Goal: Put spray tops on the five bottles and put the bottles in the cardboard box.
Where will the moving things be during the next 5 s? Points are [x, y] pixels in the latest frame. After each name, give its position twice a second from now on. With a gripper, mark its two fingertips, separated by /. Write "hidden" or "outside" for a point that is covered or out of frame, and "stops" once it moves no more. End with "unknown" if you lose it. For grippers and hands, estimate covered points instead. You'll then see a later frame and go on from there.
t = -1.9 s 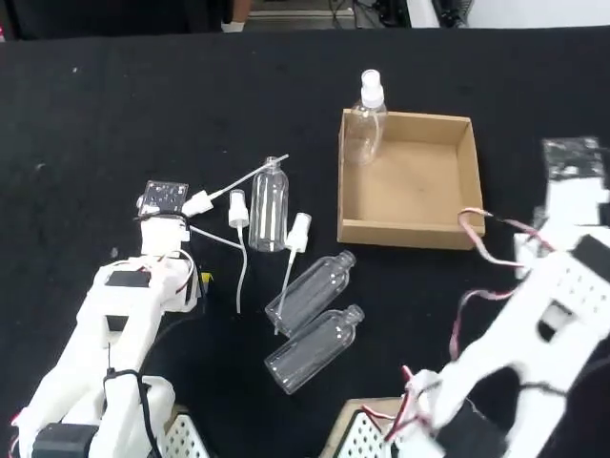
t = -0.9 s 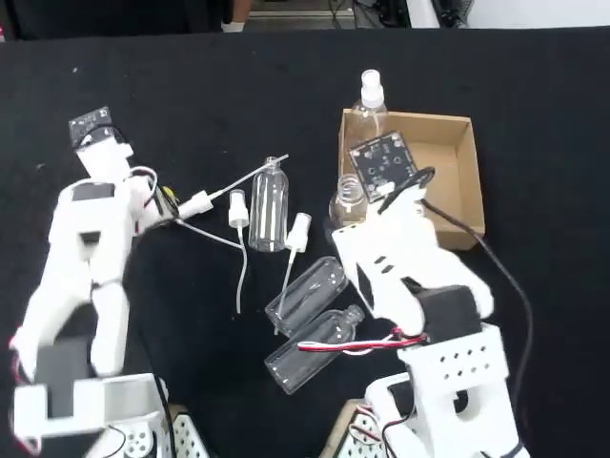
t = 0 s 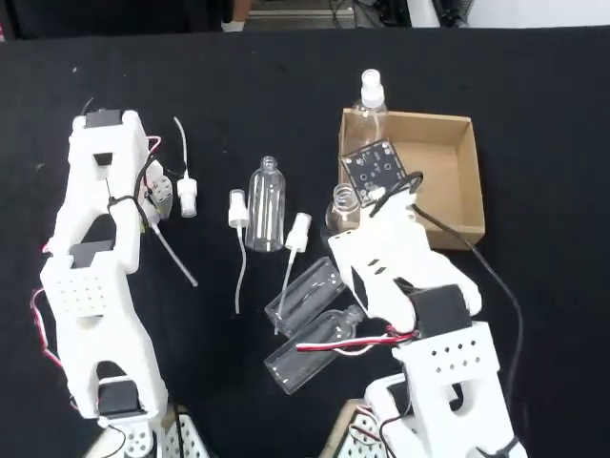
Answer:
clear plastic bottle: [344, 214] [344, 214] [344, 214] [344, 214] [345, 214] [357, 223] [299, 245] [297, 245] [298, 247] [299, 249] [301, 252]
white spray top: [158, 232] [145, 240] [156, 251] [152, 245] [143, 233] [128, 186] [231, 110] [288, 124] [305, 147] [310, 165] [312, 180]
left gripper: [113, 221]/[160, 219] [111, 220]/[162, 230] [117, 221]/[183, 232] [125, 213]/[176, 222] [139, 208]/[163, 210] [116, 139]/[147, 135] [214, 69]/[260, 81] [280, 79]/[326, 100] [301, 112]/[341, 136] [306, 135]/[341, 159] [308, 156]/[340, 178]
right gripper: [323, 227]/[363, 210] [323, 227]/[363, 210] [323, 227]/[363, 210] [323, 227]/[364, 210] [324, 227]/[365, 210] [330, 223]/[380, 202] [270, 254]/[315, 219] [267, 255]/[314, 222] [268, 258]/[315, 224] [271, 261]/[316, 226] [274, 265]/[319, 229]

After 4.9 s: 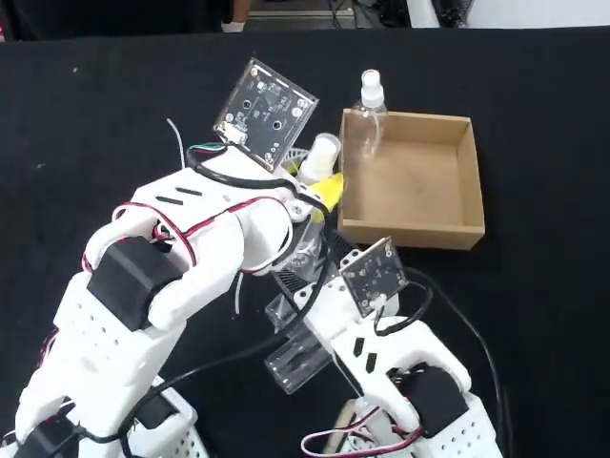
clear plastic bottle: [301, 252] [301, 253] [299, 251] [297, 254] [350, 219] [443, 153] [429, 137] [424, 136] [413, 130] [411, 134] [407, 136]
white spray top: [314, 177] [307, 192] [302, 227] [296, 238] [353, 195] [453, 118] [441, 107] [433, 109] [426, 102] [423, 107] [418, 109]
left gripper: [311, 153]/[342, 175] [299, 165]/[334, 186] [274, 168]/[324, 188] [133, 125]/[190, 124] [124, 183]/[149, 182] [145, 222]/[155, 225] [156, 227]/[165, 230] stops
right gripper: [274, 265]/[319, 229] [273, 265]/[319, 228] [270, 262]/[316, 226] [267, 260]/[313, 226] [321, 217]/[374, 195] [417, 146]/[466, 145] [413, 130]/[453, 134] [406, 130]/[447, 133] [394, 121]/[435, 126] [393, 123]/[433, 130] [389, 124]/[429, 131]

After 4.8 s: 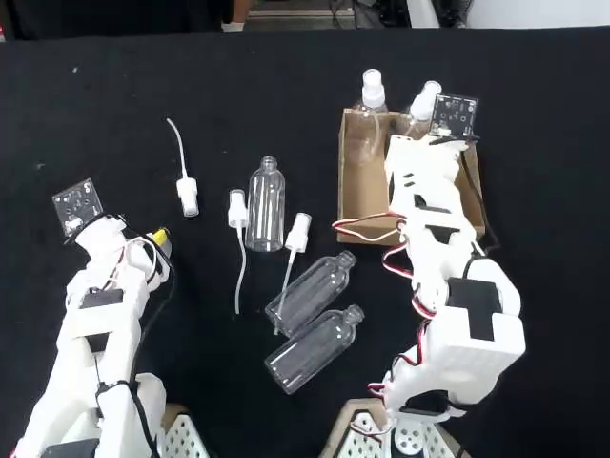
right gripper: [392, 124]/[432, 132] [385, 123]/[426, 131] [386, 123]/[427, 131] [389, 123]/[430, 131] [390, 123]/[431, 131] [391, 124]/[433, 132] [393, 124]/[437, 132] [398, 123]/[445, 133] [398, 123]/[447, 133] [397, 133]/[448, 139] [407, 151]/[453, 153]

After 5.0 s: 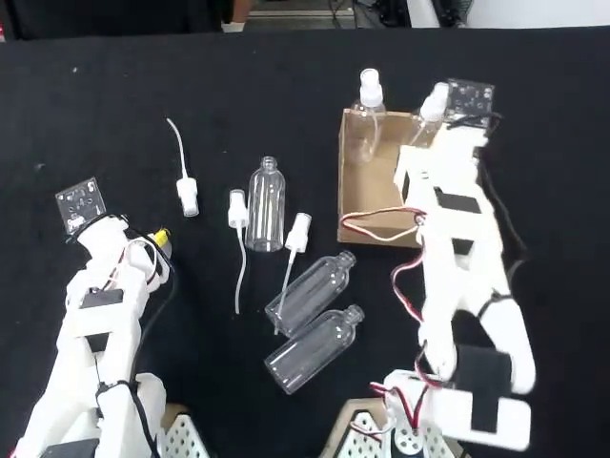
clear plastic bottle: [420, 140] [420, 140] [420, 140] [416, 138] [413, 136] [412, 135] [410, 133] stops
white spray top: [431, 111] [431, 111] [431, 111] [426, 108] [423, 107] [421, 106] [419, 105] stops
right gripper: [407, 151]/[453, 153] [456, 157]/[478, 161] [450, 158]/[465, 163] [434, 156]/[447, 162] [429, 155]/[441, 160] [426, 154]/[438, 159] [423, 153]/[436, 159] [424, 152]/[437, 157] [424, 151]/[436, 157] [420, 152]/[433, 158] [417, 152]/[429, 158]

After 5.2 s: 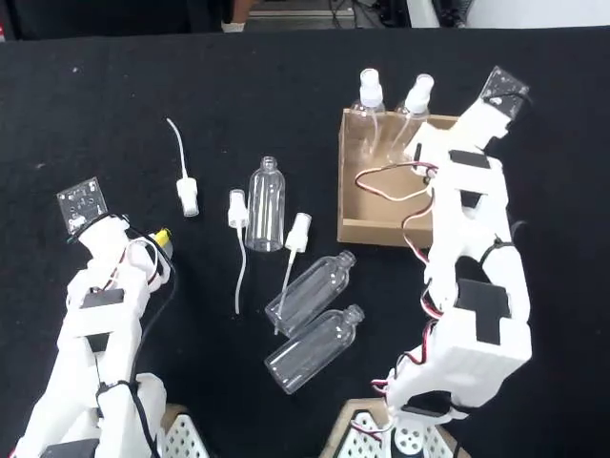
clear plastic bottle: [266, 207] [266, 207] [266, 207] [266, 207] [266, 207] [266, 207] [266, 207] [266, 207] [270, 212] [276, 220] [282, 227]
left gripper: [158, 227]/[168, 230] [158, 227]/[168, 230] [158, 227]/[168, 230] [158, 227]/[168, 230] [158, 227]/[168, 230] [158, 227]/[168, 230] [148, 228]/[158, 231] stops
right gripper: [416, 153]/[428, 158] [424, 153]/[437, 158] [424, 158]/[437, 164] [420, 159]/[433, 165] [420, 164]/[435, 170] [419, 169]/[436, 175] [311, 202]/[335, 198] [257, 205]/[300, 201] [247, 207]/[295, 201] [253, 214]/[294, 203] [259, 220]/[294, 204]

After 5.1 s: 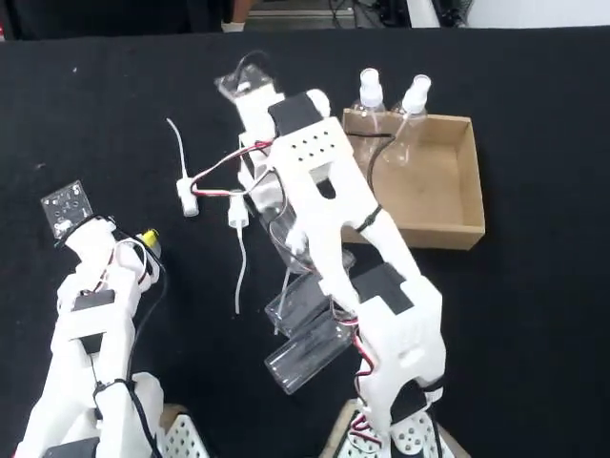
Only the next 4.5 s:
clear plastic bottle: [283, 229] [300, 253] hidden [567, 328] [579, 316] [582, 303] [578, 292] stops
right gripper: [260, 221]/[294, 204] [348, 263]/[384, 250] [494, 304]/[530, 298] [551, 316]/[586, 305] [561, 309]/[592, 291] [561, 302]/[590, 280] [553, 296]/[584, 270] [550, 299]/[588, 268] [548, 301]/[589, 267] [544, 302]/[589, 264]

